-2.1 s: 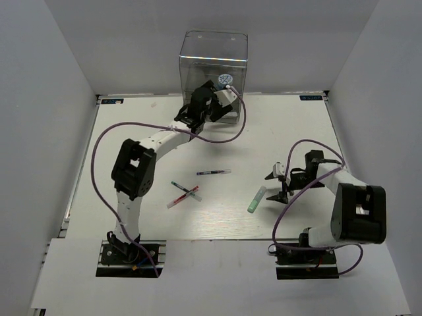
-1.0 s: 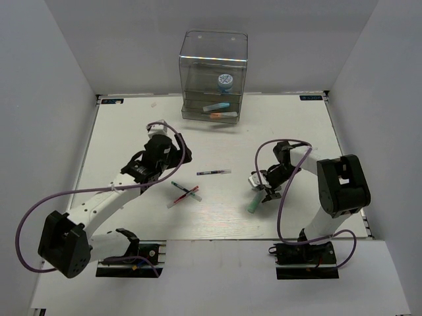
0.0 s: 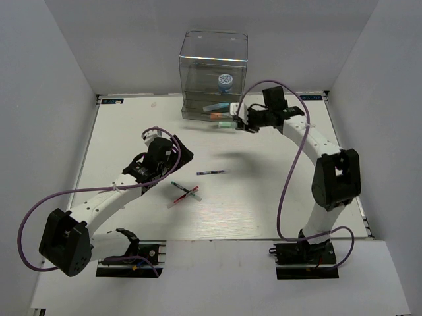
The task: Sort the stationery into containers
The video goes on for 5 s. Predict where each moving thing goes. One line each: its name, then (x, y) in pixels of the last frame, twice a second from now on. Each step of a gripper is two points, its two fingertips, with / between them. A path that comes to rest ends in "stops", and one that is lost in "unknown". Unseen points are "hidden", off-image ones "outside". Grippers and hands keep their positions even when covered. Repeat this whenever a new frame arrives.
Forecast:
green highlighter: (233, 125) (218, 109) (217, 110) (216, 111) (216, 111) hidden hidden hidden (216, 98) stops
orange highlighter: (224, 115) (224, 115) (224, 116) (224, 116) hidden hidden hidden hidden (226, 105) stops
blue highlighter: (216, 107) hidden (216, 105) (216, 105) (216, 105) hidden hidden hidden (218, 94) stops
clear middle drawer: (211, 109) (211, 109) (211, 109) (211, 109) (212, 105) (212, 98) stops
robot's left gripper: (175, 165)/(191, 154) (175, 165)/(192, 155) (175, 166)/(192, 155) (177, 167)/(193, 157) (177, 167)/(193, 157) (177, 168)/(194, 157) (189, 155)/(203, 145) (203, 140)/(211, 131) (210, 121)/(214, 115) (211, 115)/(214, 109) (216, 110)/(216, 109)
robot's right gripper: (235, 128)/(236, 123) (220, 111)/(221, 107) (219, 114)/(223, 102) (212, 120)/(212, 120) (217, 125)/(217, 125) (222, 110)/(222, 110) (223, 109)/(223, 109) (230, 118)/(231, 117) (235, 144)/(239, 133) (244, 142)/(249, 132) (245, 142)/(250, 132)

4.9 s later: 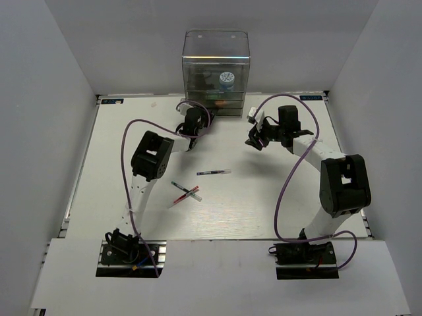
blue pen: (214, 172) (214, 172) (214, 172) (214, 172) (214, 172) (214, 171) (216, 130) (218, 117) (218, 122) (217, 125) (217, 125)
red pen: (183, 197) (183, 197) (183, 197) (183, 197) (183, 197) (183, 197) (183, 197) (183, 197) (183, 197) (184, 194) (186, 186)
clear bottom drawer: (215, 104) (212, 110) (211, 118) stops
robot's left gripper: (215, 110)/(216, 109) (213, 117)/(213, 116) (209, 131)/(212, 124) (198, 138)/(207, 127) (167, 163)/(180, 148) (166, 184)/(179, 168) (163, 182)/(180, 173) (170, 179)/(186, 180) (178, 191)/(192, 193) (178, 195)/(189, 198) (184, 191)/(186, 191)
robot's right gripper: (245, 142)/(250, 132) (245, 142)/(250, 132) (242, 153)/(247, 135) (230, 176)/(225, 159) (219, 180)/(216, 169) (217, 170)/(216, 169) (217, 131)/(218, 130) (220, 112)/(220, 111) (219, 121)/(221, 113) (223, 134)/(226, 124) (226, 140)/(233, 122)

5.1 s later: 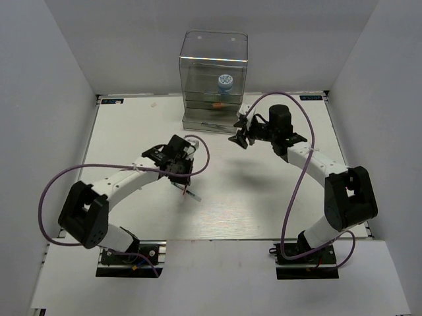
red pen: (187, 184) hidden hidden (216, 119) stops
green pen: (186, 191) (186, 191) (186, 191) (186, 191) (186, 191) (186, 191) (186, 191) hidden (198, 169) (203, 162) (204, 159)
robot's left gripper: (188, 183)/(189, 183) (211, 117)/(212, 118) (217, 100)/(218, 101) (217, 103)/(219, 106) (208, 100)/(217, 111) (157, 114)/(180, 113) (135, 143)/(156, 133) (134, 150)/(155, 139) (137, 155)/(157, 143) (141, 156)/(160, 145) (142, 157)/(161, 146)
robot's right gripper: (228, 137)/(234, 126) (238, 147)/(238, 147) (244, 150)/(244, 150) (245, 151)/(245, 150) (241, 160)/(244, 147) (218, 181)/(217, 173) (188, 198)/(188, 194) (185, 191)/(186, 188) (188, 178)/(191, 170) (201, 153)/(206, 143) (204, 164)/(208, 154)

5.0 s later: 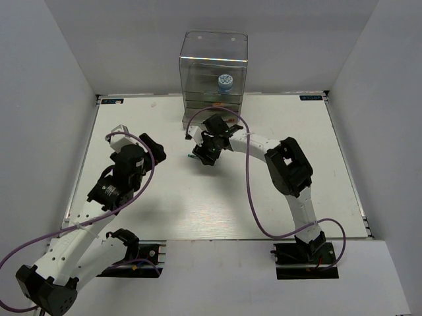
green pen: (204, 159) (204, 159) (212, 132) (215, 117) (217, 121) (217, 124) hidden hidden hidden hidden hidden
clear bottom drawer: (211, 120) (211, 120) (211, 120) (211, 120) (211, 120) (211, 120) (211, 118) (213, 110) (213, 106) stops
robot's left gripper: (142, 157)/(161, 146) (144, 160)/(163, 149) (148, 163)/(166, 152) (151, 162)/(169, 151) (151, 162)/(170, 151) (153, 161)/(171, 151) (153, 161)/(171, 151) (155, 162)/(173, 152) (155, 162)/(173, 152) (155, 162)/(173, 152) (160, 159)/(178, 152)
robot's right gripper: (204, 164)/(208, 154) (206, 159)/(206, 159) (212, 135)/(212, 135) (214, 113)/(214, 113) (215, 122)/(217, 111) (209, 125)/(209, 125) (215, 135)/(215, 135) (219, 118)/(219, 118) (223, 115)/(223, 115) (219, 139)/(225, 123) (222, 143)/(233, 128)

